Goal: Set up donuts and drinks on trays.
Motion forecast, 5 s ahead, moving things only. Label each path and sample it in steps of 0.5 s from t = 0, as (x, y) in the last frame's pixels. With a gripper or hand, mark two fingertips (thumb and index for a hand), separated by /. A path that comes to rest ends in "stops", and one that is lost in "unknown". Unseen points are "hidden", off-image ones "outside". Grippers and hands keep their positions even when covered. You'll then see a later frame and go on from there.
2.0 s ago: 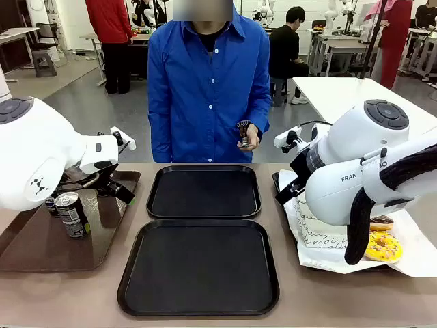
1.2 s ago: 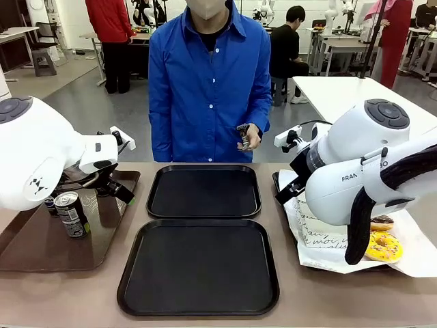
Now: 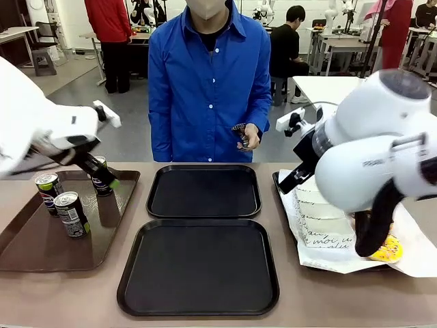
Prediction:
metal tongs: (242, 136) (242, 136) (242, 136) (242, 136) (242, 136) (242, 137) (256, 137) (307, 141) (380, 147) (378, 159) (374, 162)
hand on the right: (250, 144)/(239, 148) (250, 145)/(239, 148) (250, 145)/(239, 148) (249, 146)/(238, 148) (250, 146)/(238, 149) (251, 146)/(240, 150) (262, 138)/(259, 149) (307, 137)/(314, 150) (374, 142)/(391, 152) (374, 153)/(388, 163) (371, 154)/(383, 163)
robot's left gripper: (113, 185)/(92, 167) (50, 183)/(31, 162) (53, 171)/(36, 163) (9, 127)/(11, 153) outside outside outside outside outside outside (19, 175)/outside
robot's right gripper: (306, 173)/(283, 190) (353, 166)/(328, 192) (359, 167)/(332, 176) (424, 172)/(406, 146) outside outside outside stops

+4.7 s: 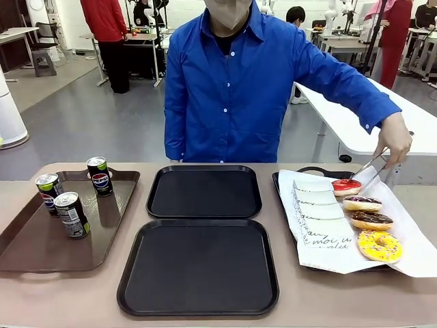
red glazed donut: (346, 187) (347, 182) (344, 159) (336, 138) (285, 127) (224, 128) (202, 143) (202, 155) (223, 207) (241, 262) (242, 279)
white paper holder with script: (315, 191) (315, 191) (314, 191) (304, 177) (244, 157) (205, 155) (201, 158) (203, 165) (223, 220) (240, 273) (243, 286)
metal tongs: (378, 164) (371, 160) (355, 150) (340, 142) (302, 135) (259, 132) (241, 134) (254, 128) (257, 129) (254, 133) (259, 135)
hand on the left: outside (196, 153)/(193, 161) (255, 167)/(254, 175) (287, 166)/(288, 175) (231, 149)/(230, 159) (195, 143)/(193, 153) (190, 142)/(188, 153) (188, 150)/(188, 160) (204, 200)/(205, 218) (218, 252)/(218, 276) (204, 204)/(204, 220)
hand on the right: (374, 157)/(386, 167) (369, 152)/(381, 160) (350, 146)/(360, 154) (334, 142)/(341, 151) (306, 136)/(306, 146) (265, 131)/(262, 140) (245, 132)/(243, 139) (257, 135)/(249, 140) (260, 136)/(245, 143) (254, 135)/(240, 143) (252, 134)/(240, 143)
robot's left gripper: outside (31, 176)/(2, 182) (62, 176)/(30, 181) (86, 180)/(52, 181) (83, 196)/(47, 197) (80, 207)/(44, 208) (83, 212)/(48, 213) (83, 216)/(60, 217) (79, 218)/(66, 218) (81, 217)/(63, 218) (80, 217)/(62, 217)

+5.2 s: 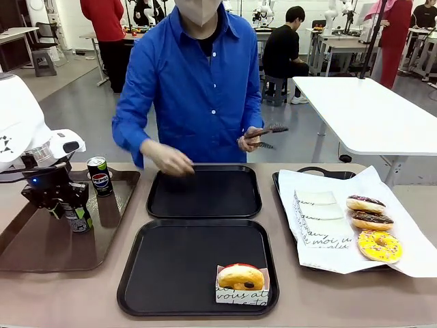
chocolate donut with sprinkles: (366, 204) (366, 204) (366, 204) (366, 204) (366, 204) (366, 204) (366, 204) (361, 198) (358, 173) (349, 146) (332, 134)
black and green Pepsi can: (75, 210) (75, 210) (75, 209) (75, 209) (74, 208) (55, 204) (28, 203) (37, 203) (101, 258) (152, 275) (170, 261)
metal tongs: (262, 137) (258, 141) (254, 141) (271, 140) (317, 140) (365, 152) (393, 173) (390, 166) (376, 149) (343, 141) (322, 139)
hand on the left: (193, 163)/(193, 172) (164, 162)/(160, 167) outside outside outside outside (175, 162)/(171, 167) (173, 162)/(169, 167) (177, 148)/(174, 154) (221, 156)/(222, 164) (291, 176)/(297, 187)
hand on the right: (251, 135)/(240, 143) (246, 137)/(236, 146) (244, 137)/(234, 146) (262, 135)/(256, 145) (309, 132)/(317, 144) (366, 141)/(381, 150) (397, 161)/(407, 174) (396, 154)/(402, 166) (379, 141)/(389, 147) (336, 140)/(348, 145) (312, 140)/(318, 148)
robot's left gripper: (80, 216)/(62, 216) (84, 216)/(59, 216) (84, 213)/(59, 213) (86, 210)/(70, 209) (82, 211)/(74, 210) (67, 204)/(46, 203) (28, 194)/(3, 194) (42, 199)/(18, 198) (112, 260)/(94, 248) (164, 280)/(148, 266) (182, 266)/(158, 250)

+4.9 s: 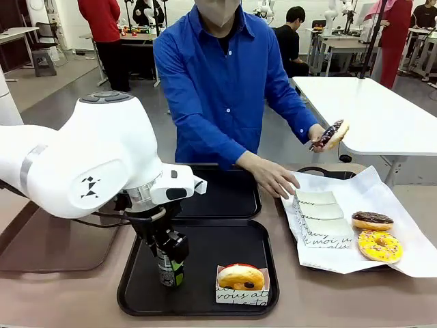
chocolate donut with sprinkles: (333, 135) (326, 129) (294, 120) (235, 114) (199, 124) (191, 136) (194, 149) (217, 173) (232, 189) (234, 193) (234, 193)
white paper holder with script: (317, 204) (299, 188) (238, 162) (193, 148) (188, 150) (190, 152) (195, 158) (219, 181) (234, 196) stops
metal tongs: (323, 139) (316, 136) (294, 131) (259, 128) (237, 130) (230, 132) (233, 132) (260, 126) (274, 124) (268, 125) (262, 124)
hand on the left: (294, 178)/(299, 187) (283, 171)/(286, 185) (224, 150)/(226, 162) (179, 135)/(180, 146) (175, 137)/(175, 146) (176, 138)/(176, 148) (181, 144)/(182, 153) (203, 168)/(207, 179) (205, 172)/(207, 182) (175, 144)/(171, 150) outside
hand on the right: (313, 140)/(320, 148) (307, 139)/(312, 148) (293, 134)/(290, 145) (266, 130)/(259, 140) (247, 130)/(241, 138) (242, 131)/(237, 138) (245, 132)/(239, 139) (267, 131)/(258, 139) (278, 131)/(266, 140) (272, 133)/(260, 141) (264, 132)/(252, 140)
robot's left gripper: (179, 268)/(158, 252) (185, 264)/(160, 247) (172, 252)/(142, 238) (139, 219)/(107, 212) (139, 221)/(107, 213) (138, 204)/(106, 196) (101, 122)/(66, 123) (59, 110)/(19, 114) (60, 111)/(20, 115) (58, 117)/(18, 120) (40, 146)/outside

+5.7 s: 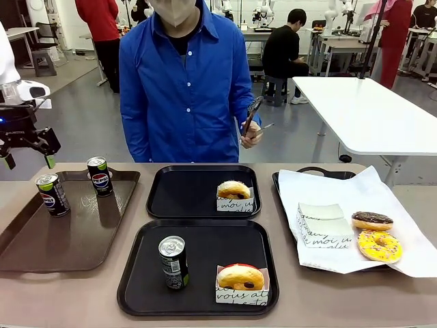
chocolate glazed donut: (372, 221) (372, 221) (372, 221) (372, 221) (372, 221) (372, 221) (372, 221) (372, 221) (372, 220) (370, 217) (316, 185)
white paper holder with script: (322, 217) (322, 217) (322, 217) (322, 217) (322, 217) (302, 196) (224, 159) (190, 151) (186, 152) (189, 153) (194, 156)
black and green Pepsi can: (53, 195) (53, 195) (53, 195) (53, 195) (53, 195) (53, 195) (51, 195) (40, 184) (35, 172) (47, 172) (84, 174)
metal tongs: (253, 122) (267, 131) (278, 134) (288, 134) (298, 133) (310, 133) (339, 154) (378, 165) (401, 182) (400, 185) (348, 164)
hand on the left: outside (160, 161)/(154, 167) (191, 171)/(187, 178) (242, 188)/(241, 196) (294, 204)/(294, 214) (289, 184)/(292, 197) (210, 147)/(210, 160) (180, 138)/(175, 151) (178, 139)/(172, 152) (182, 140)/(174, 153) (186, 143)/(179, 155)
hand on the right: (253, 131)/(242, 139) (262, 135)/(253, 144) (271, 137)/(262, 145) (280, 136)/(270, 145) (290, 135)/(278, 144) (300, 135)/(289, 143) (326, 143)/(337, 154) (372, 149)/(392, 159) (407, 165)/(418, 178) (405, 168)/(416, 181) (357, 151)/(363, 162)
robot's left gripper: (51, 167)/(14, 168) (60, 171)/(26, 174) (65, 178)/(32, 181) (67, 183)/(34, 185) (66, 188)/(40, 190) (57, 191)/(49, 192) (57, 191)/(49, 192) (51, 180)/(28, 181) (45, 166)/(20, 168) (52, 168)/(28, 170) (106, 160)/(84, 162)

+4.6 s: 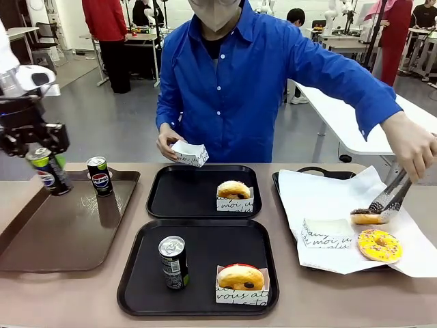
chocolate glazed donut: (370, 217) (303, 177) (236, 136) (205, 143) (220, 159) (228, 167) (234, 172) (238, 176) stops
white paper holder with script: (190, 153) (194, 156) (199, 159) (204, 162) (221, 168) (229, 173) (234, 177) (237, 180) stops
black and green Pepsi can: (49, 172) (93, 174) (136, 176) (152, 178) (133, 179) (108, 178) (81, 176) (72, 173) (101, 172) (129, 176) (130, 185)
metal tongs: (399, 186) (335, 159) (271, 132) (244, 132) (261, 115) (266, 110) (269, 107) (268, 105) (268, 105) (274, 105) (284, 107)
hand on the left: (183, 140)/(175, 154) (186, 143)/(180, 156) (190, 146)/(186, 158) (191, 147)/(189, 158) (206, 156)/(208, 166) (191, 159)/(193, 167) (169, 160)/(168, 167) (156, 161)/(153, 166) outside (201, 161)/(197, 168) (280, 173)/(277, 183)
hand on the right: (405, 168)/(415, 182) (344, 146)/(350, 158) (284, 125)/(285, 133) (255, 127)/(254, 136) (271, 117)/(269, 130) (273, 115)/(268, 126) (270, 115)/(262, 122) (267, 114)/(257, 120) (265, 113)/(256, 121) (272, 114)/(262, 121) (283, 113)/(274, 122)
robot's left gripper: (62, 166)/(38, 167) (113, 162)/(92, 163) (149, 171)/(129, 172) (168, 175)/(150, 175) (153, 180)/(134, 178) (71, 168)/(50, 166) (76, 170)/(56, 168) (77, 171)/(57, 169) (111, 163)/(94, 157) (152, 179)/(137, 173) (144, 186)/(130, 178)

